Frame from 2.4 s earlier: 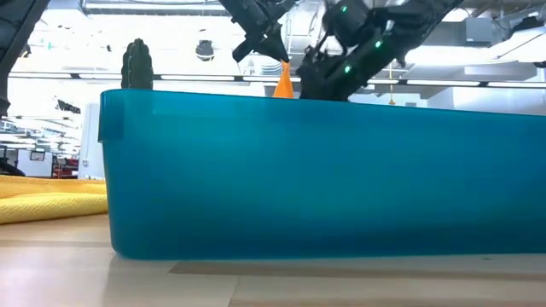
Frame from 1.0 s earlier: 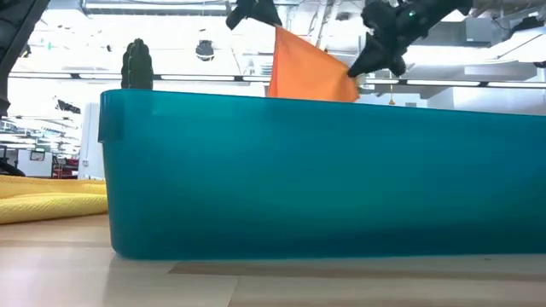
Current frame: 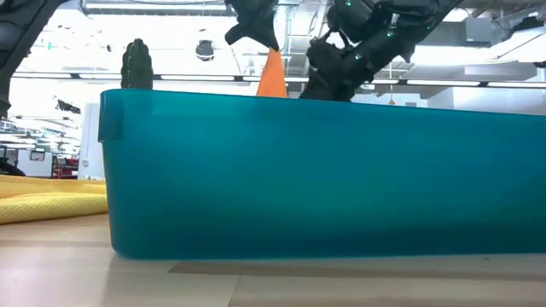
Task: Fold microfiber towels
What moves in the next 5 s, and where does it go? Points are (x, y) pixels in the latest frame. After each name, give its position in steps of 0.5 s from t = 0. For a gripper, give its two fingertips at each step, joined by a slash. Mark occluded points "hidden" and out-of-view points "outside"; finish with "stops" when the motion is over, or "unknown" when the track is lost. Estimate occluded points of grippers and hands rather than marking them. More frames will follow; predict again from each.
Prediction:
orange microfiber towel: (280, 128) (281, 126) (283, 125) (282, 123) (277, 121) (274, 143) hidden hidden hidden hidden hidden
left gripper: (275, 50)/(279, 50) (279, 49)/(284, 49) (284, 48)/(288, 48) (283, 46)/(288, 46) (273, 46)/(278, 46) (263, 93)/(268, 92) (242, 140)/(248, 139) (235, 143)/(245, 142) (223, 146)/(248, 145) (218, 165)/(244, 163) (212, 180)/(233, 177)
right gripper: (294, 117)/(311, 125) (271, 117)/(288, 127) (247, 118)/(265, 128) (256, 116)/(268, 122) (277, 95)/(282, 98) (280, 108)/(285, 111) (262, 142)/(267, 145) (268, 169)/(279, 171) (300, 153)/(325, 158) (309, 153)/(333, 160) (302, 158)/(322, 164)

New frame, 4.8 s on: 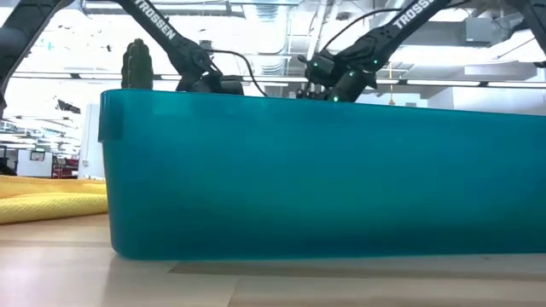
orange microfiber towel: hidden hidden hidden hidden (282, 135) (282, 126) (282, 109) (282, 96) hidden hidden hidden
left gripper: (211, 179)/(235, 177) (214, 180)/(230, 178) (218, 181)/(225, 180) (217, 155)/(222, 154) (216, 122)/(220, 121) (223, 89)/(227, 87) (230, 59)/(234, 57) (226, 57)/(231, 56) (219, 89)/(224, 89) (211, 121)/(216, 121) (216, 146)/(221, 145)
right gripper: (305, 153)/(328, 160) (299, 164)/(314, 169) (293, 175)/(300, 177) (295, 140)/(301, 142) (299, 93)/(304, 95) (303, 66)/(308, 69) (306, 49)/(311, 52) (309, 50)/(315, 52) (317, 84)/(322, 86) (325, 117)/(330, 119) (334, 141)/(339, 143)

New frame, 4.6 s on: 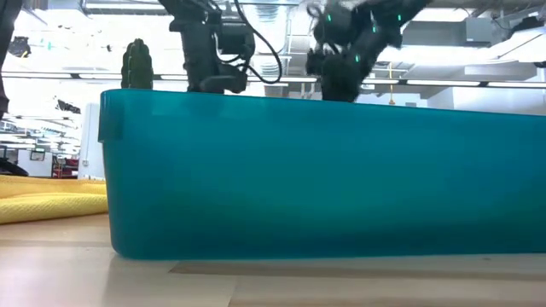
left gripper: (210, 128)/(215, 128) (217, 150)/(223, 150) (219, 165)/(232, 164) (215, 154)/(241, 152) (218, 158)/(244, 155) (222, 158)/(247, 155) (223, 158)/(248, 155) (220, 162)/(246, 158) (219, 166)/(245, 163) (220, 163)/(246, 160) (226, 168)/(250, 166)
right gripper: (327, 124)/(332, 125) (336, 145)/(341, 147) (343, 163)/(348, 165) (343, 163)/(348, 165) (343, 163)/(349, 165) (344, 166)/(355, 168) (340, 163)/(357, 167) (334, 159)/(356, 164) stops

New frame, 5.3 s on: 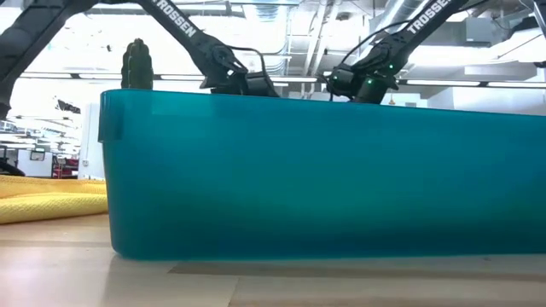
left gripper: (234, 180)/(258, 177) (228, 180)/(252, 177) (229, 178)/(253, 176) (214, 181)/(239, 179) (220, 164)/(246, 161) (220, 162)/(244, 156) (207, 175)/(231, 170) (195, 188)/(218, 183) (197, 186)/(219, 181) (198, 183)/(220, 178) (195, 179)/(218, 174)
right gripper: (338, 158)/(360, 163) (340, 159)/(362, 165) (338, 165)/(361, 169) (350, 169)/(376, 175) (362, 171)/(386, 179) (365, 177)/(387, 185) (363, 181)/(385, 188) (361, 184)/(383, 191) (347, 166)/(369, 175) (360, 184)/(379, 189) (354, 156)/(374, 163)

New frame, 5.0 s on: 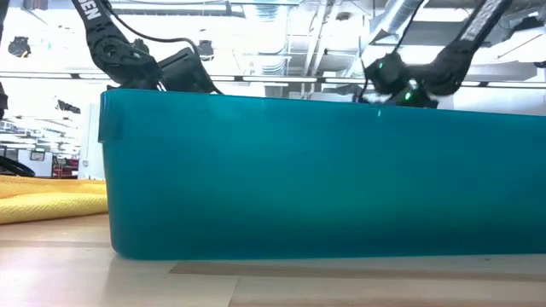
left gripper: (195, 179)/(218, 174) (226, 141)/(247, 137) (230, 156)/(252, 152) (227, 177)/(248, 172) (229, 182)/(243, 179) (229, 187)/(236, 185) stops
right gripper: (354, 156)/(374, 163) (363, 171)/(383, 178) (366, 184)/(388, 190) (376, 179)/(398, 186) (383, 174)/(406, 182) (384, 175)/(406, 182) (381, 183)/(400, 189) (381, 191)/(392, 194) (380, 188)/(386, 190) (360, 170)/(366, 172) (326, 161)/(332, 163)

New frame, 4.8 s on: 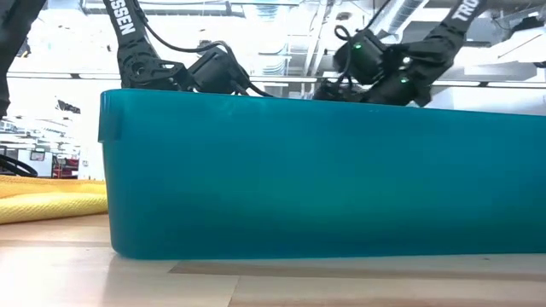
left gripper: (229, 187)/(235, 185) (229, 187)/(235, 185) (221, 179)/(227, 177) (215, 178)/(221, 176) (215, 184)/(221, 183) (216, 182)/(222, 181) (220, 166)/(226, 164) (217, 169)/(223, 167) (214, 176)/(222, 174) (208, 155)/(228, 150) (202, 156)/(227, 150)
right gripper: (334, 156)/(340, 158) (315, 169)/(321, 171) (313, 170)/(319, 172) (314, 170)/(320, 171) (313, 167)/(319, 169) (305, 137)/(311, 139) (300, 151)/(306, 153) (288, 158)/(294, 160) (279, 146)/(285, 148) stops

